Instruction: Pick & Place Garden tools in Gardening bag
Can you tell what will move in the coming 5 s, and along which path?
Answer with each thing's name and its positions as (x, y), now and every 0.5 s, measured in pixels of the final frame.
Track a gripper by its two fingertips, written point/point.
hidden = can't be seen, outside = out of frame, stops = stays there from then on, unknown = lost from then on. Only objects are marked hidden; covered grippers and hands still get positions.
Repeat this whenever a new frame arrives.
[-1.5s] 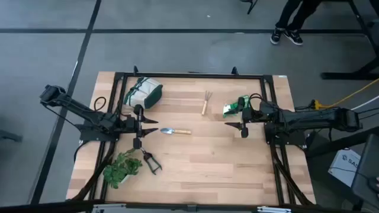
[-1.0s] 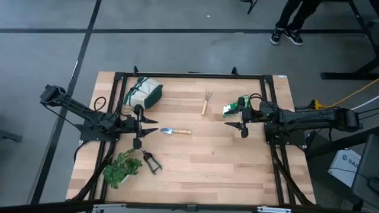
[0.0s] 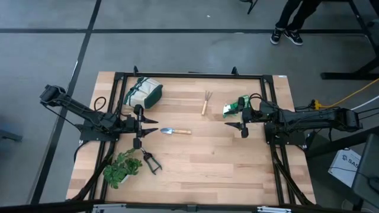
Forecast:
robot's left gripper: (158, 123)/(158, 129) (158, 123)/(158, 129) (158, 123)/(158, 129) (158, 123)/(158, 129) (158, 123)/(158, 128) (158, 122)/(157, 128) (161, 110)/(162, 115) (174, 93)/(175, 100) (159, 88)/(160, 97) (141, 100)/(142, 107) (138, 97)/(140, 105)
robot's right gripper: (224, 123)/(224, 114) (224, 123)/(224, 114) (224, 123)/(224, 114) (225, 124)/(224, 116) (224, 122)/(223, 113) (219, 117)/(218, 108) (217, 112)/(218, 103) (218, 118)/(219, 109) (221, 126)/(221, 118) (220, 106)/(223, 97) (218, 103)/(221, 95)

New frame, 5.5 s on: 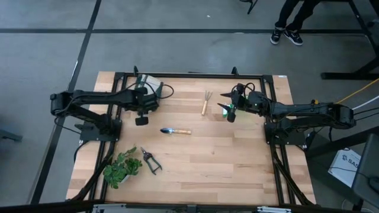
green and cream gardening bag: (148, 91) (167, 104) (176, 113) (182, 121) (184, 113) (182, 111) (180, 113) (178, 115) (178, 115) (177, 115) (174, 114)
robot's left gripper: (146, 107)/(146, 108) (159, 110)/(159, 110) (167, 121)/(167, 121) (173, 126)/(173, 126) (172, 119)/(172, 122) (164, 111)/(169, 116) (159, 111)/(164, 115) (157, 111)/(162, 115) (165, 114)/(167, 117) (166, 112)/(166, 112) (165, 103)/(165, 103)
robot's right gripper: (217, 103)/(220, 95) (214, 106)/(215, 98) (198, 124)/(196, 114) (190, 127)/(188, 120) (191, 117)/(191, 117) (189, 117)/(189, 117) (187, 119)/(187, 119) (185, 122)/(185, 122) (184, 121)/(184, 121) (184, 117)/(184, 117) (184, 121)/(184, 120)

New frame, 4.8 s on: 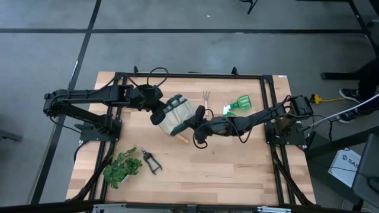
green and cream gardening bag: (176, 115) (170, 112) (162, 106) (148, 95) (146, 94) stops
robot's left gripper: (166, 106)/(166, 106) (163, 100)/(163, 100) (162, 96)/(162, 96) (161, 104)/(161, 104) (162, 111)/(162, 111) (161, 115)/(162, 119) (165, 127)/(166, 132) (171, 139)/(171, 145) (174, 134)/(175, 139) (176, 132)/(176, 138) (178, 132)/(178, 138)
robot's right gripper: (184, 122)/(184, 121) (184, 120)/(184, 119) (183, 121)/(183, 114) (184, 120)/(185, 112) (184, 120)/(185, 113) (186, 121)/(187, 113) (196, 128)/(197, 120) (210, 145)/(209, 137) (227, 128)/(229, 121) (229, 141)/(228, 134) (230, 139)/(230, 132)

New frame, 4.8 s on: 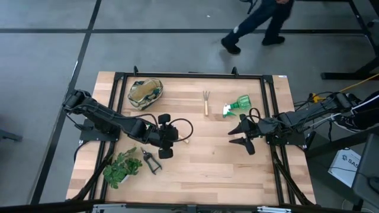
wooden-handled trowel: (176, 134) (176, 134) (176, 134) (176, 134) (176, 134) hidden hidden hidden (175, 104) (166, 90) (158, 75)
robot's left gripper: (177, 133)/(177, 138) (178, 132)/(178, 138) (178, 132)/(178, 138) (178, 127)/(179, 132) (182, 133)/(181, 138) (186, 138)/(184, 143) (185, 138)/(184, 140) (189, 128)/(188, 130) (186, 104)/(186, 107) (174, 84)/(174, 87) (167, 69)/(168, 72)
robot's right gripper: (229, 142)/(229, 134) (230, 143)/(228, 136) (235, 145)/(232, 138) stops

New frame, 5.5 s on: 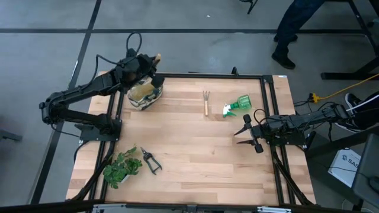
wooden-handled trowel: (150, 67) (154, 69) (156, 71) hidden hidden (147, 84) (148, 88) hidden hidden hidden hidden
robot's left gripper: (157, 58)/(159, 60) (161, 59)/(163, 61) (165, 62)/(166, 64) (167, 70)/(168, 72) (161, 68)/(162, 70) (154, 72)/(156, 74) (156, 77)/(158, 79) (154, 80)/(156, 82) (153, 80)/(156, 84) (165, 101)/(166, 106) (171, 136)/(170, 142)

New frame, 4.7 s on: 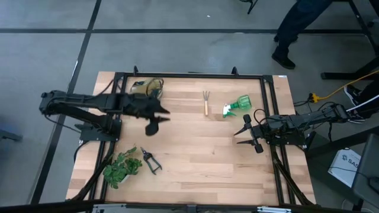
dark pruning shears: (152, 161) (152, 161) (152, 161) (152, 161) (152, 161) hidden hidden hidden (156, 160) (164, 158) (174, 152)
robot's left gripper: (170, 114)/(170, 120) (170, 145)/(170, 151) (169, 154)/(168, 160) (166, 158)/(164, 164) (158, 158)/(156, 164) (156, 160)/(154, 165) (156, 160)/(154, 166) (156, 162)/(156, 163) (157, 162)/(156, 163) (167, 160)/(167, 160) (179, 153)/(179, 154)

